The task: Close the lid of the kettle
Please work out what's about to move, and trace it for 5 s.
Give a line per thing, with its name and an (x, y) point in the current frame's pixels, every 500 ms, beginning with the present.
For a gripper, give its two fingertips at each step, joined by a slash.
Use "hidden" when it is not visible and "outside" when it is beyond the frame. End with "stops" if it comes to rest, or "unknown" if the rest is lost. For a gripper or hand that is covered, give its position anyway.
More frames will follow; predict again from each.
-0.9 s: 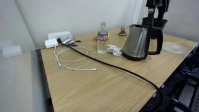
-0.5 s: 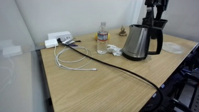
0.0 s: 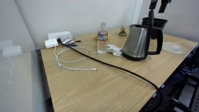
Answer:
black kettle lid: (151, 18) (151, 18) (150, 19) (148, 20) (145, 21) (143, 24) (141, 25) stops
gripper: (160, 13)/(152, 9) (162, 10)/(156, 7) (160, 13)/(158, 12) (152, 14)/(152, 14) (145, 16)/(145, 16) (138, 21)/(138, 21) (135, 24)/(135, 24) (135, 24)/(135, 24) (136, 21)/(136, 21) (137, 15)/(137, 15) (144, 13)/(143, 13)

